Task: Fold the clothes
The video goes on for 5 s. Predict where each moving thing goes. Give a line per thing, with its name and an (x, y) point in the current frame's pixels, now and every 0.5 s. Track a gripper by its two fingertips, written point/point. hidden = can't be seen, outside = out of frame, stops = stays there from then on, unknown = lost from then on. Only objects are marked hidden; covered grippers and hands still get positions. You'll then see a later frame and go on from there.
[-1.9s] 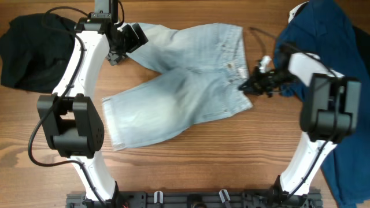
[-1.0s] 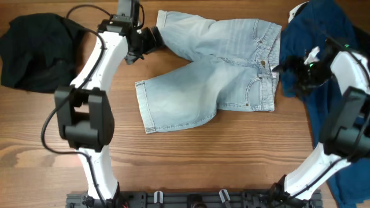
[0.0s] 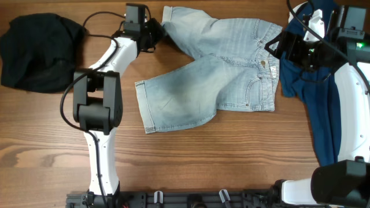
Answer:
light blue denim shorts: (214, 69) (194, 69) (191, 69) (191, 69) (191, 69) (191, 69) (195, 69) (198, 68) (202, 67) (206, 64) (213, 60)
robot's left gripper: (158, 33)/(162, 30) (119, 45)/(124, 39) (138, 56)/(150, 51) (136, 86)/(150, 81) (164, 134)/(179, 128) (165, 137)/(180, 129) (166, 136)/(181, 127) (168, 133)/(186, 119) (142, 117)/(156, 95) (146, 109)/(146, 109) (147, 103)/(147, 103)
robot's right gripper: (266, 47)/(287, 56) (264, 50)/(287, 61) (273, 59)/(297, 68) (271, 78)/(294, 92) (241, 89)/(262, 96) (238, 95)/(258, 107) (245, 84)/(254, 92) (248, 89)/(249, 90) (271, 89)/(271, 89) (271, 89)/(271, 89) (285, 78)/(285, 79)

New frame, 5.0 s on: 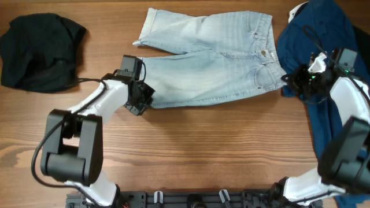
light blue denim shorts: (213, 60) (215, 61) (216, 61) (217, 64) (219, 77) (221, 83) (224, 87) (226, 90) (230, 91) (235, 94) (237, 95)
robot's left gripper: (147, 103)/(147, 103) (138, 94)/(138, 93) (142, 80)/(143, 80) (140, 75)/(140, 75) (130, 81)/(130, 81) (134, 82)/(134, 82) (167, 65)/(167, 65) (169, 67)/(169, 67) (171, 64)/(172, 64) (172, 67)/(172, 67) (180, 51)/(181, 51)
robot's right gripper: (284, 78)/(284, 79) (276, 78)/(277, 79) (284, 71)/(285, 71) (298, 61)/(298, 61) (310, 74)/(311, 74) (294, 93)/(295, 93) (289, 109)/(289, 109) (288, 104)/(289, 105) (286, 85)/(286, 86) (312, 107)/(312, 107) (305, 119)/(305, 120)

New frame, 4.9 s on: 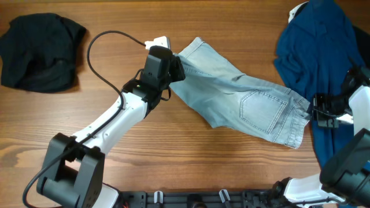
light blue denim shorts: (237, 95) (237, 96) (237, 96) (222, 94) (200, 96) (195, 96) (198, 95) (199, 95) stops
robot's left gripper: (177, 60)/(177, 60) (191, 64)/(198, 64) (189, 74)/(198, 73) (162, 76)/(162, 76) (125, 102)/(129, 100) (125, 98)/(139, 89) (129, 100)/(150, 85) (130, 94)/(154, 77) (125, 88)/(151, 72) (130, 88)/(154, 74) (130, 86)/(155, 72)
robot's right gripper: (307, 117)/(307, 118) (306, 119)/(306, 121) (309, 73)/(318, 99) (325, 45)/(349, 2) (329, 27)/(330, 12) (287, 29)/(276, 43) (257, 23)/(250, 33) (238, 33)/(232, 42) (246, 68)/(263, 82) (270, 57)/(296, 71) (249, 95)/(267, 109)

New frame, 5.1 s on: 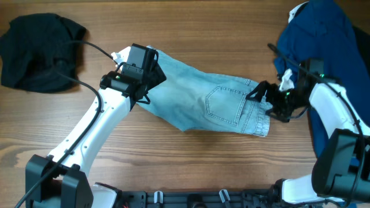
light blue denim shorts: (201, 96) (201, 96) (201, 96) (186, 90) (183, 85) (213, 75) (208, 72) (190, 72) (187, 72) (176, 61) (176, 58)
robot's left gripper: (130, 86)/(155, 72) (135, 88)/(160, 75) (137, 87)/(161, 75) (137, 86)/(161, 74) (137, 87)/(161, 75) (138, 87)/(162, 75) (137, 80)/(161, 68) (96, 80)/(115, 60) (115, 79)/(136, 62) (123, 82)/(144, 66) (126, 83)/(148, 67)
robot's right gripper: (247, 99)/(264, 113) (265, 102)/(277, 120) (262, 107)/(274, 126) (240, 106)/(245, 112) (247, 102)/(247, 103) (279, 79)/(280, 80) (240, 69)/(240, 69) (218, 71)/(218, 71) (198, 75)/(198, 75) (179, 52)/(197, 50) (181, 61)/(203, 61)

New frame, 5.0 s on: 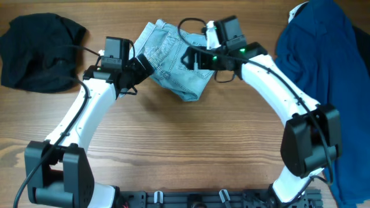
robot's left gripper: (127, 82)/(149, 67) (131, 82)/(153, 66) (150, 76)/(173, 64) (174, 91)/(198, 83) (172, 87)/(197, 80) (170, 88)/(194, 81) (164, 89)/(183, 77) (183, 86)/(202, 78) (177, 92)/(196, 98) (186, 60)/(207, 73) (197, 72)/(217, 88)
robot's right gripper: (184, 60)/(206, 61) (193, 63)/(213, 71) (224, 66)/(240, 79) (236, 39)/(254, 47) (240, 44)/(259, 51) (248, 44)/(267, 52) (248, 46)/(268, 54) (249, 45)/(269, 52) (249, 47)/(269, 54) (274, 46)/(295, 55) (301, 56)/(328, 69)

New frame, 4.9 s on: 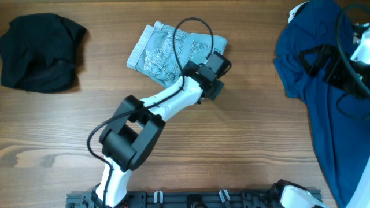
light blue denim shorts: (177, 58) (177, 58) (174, 56) (177, 50) (179, 28) (139, 36) (157, 44) (112, 40) (66, 46) (36, 118) (18, 118)
robot's left gripper: (191, 71)/(211, 85) (200, 74)/(218, 91) (194, 78)/(194, 78) (196, 70)/(196, 71) (171, 24)/(172, 24) (124, 27)/(125, 27) (149, 36)/(149, 35) (106, 19)/(106, 18) (58, 41)/(59, 40) (5, 99)/(5, 97) outside
robot's right gripper: (300, 54)/(328, 67) (301, 56)/(328, 69) (300, 55)/(327, 67) (300, 54)/(327, 67) (293, 52)/(318, 66) (250, 55)/(275, 62) (247, 55)/(272, 61) (247, 55)/(272, 62) (247, 54)/(271, 62) (245, 54)/(270, 62) (232, 61)/(257, 66)

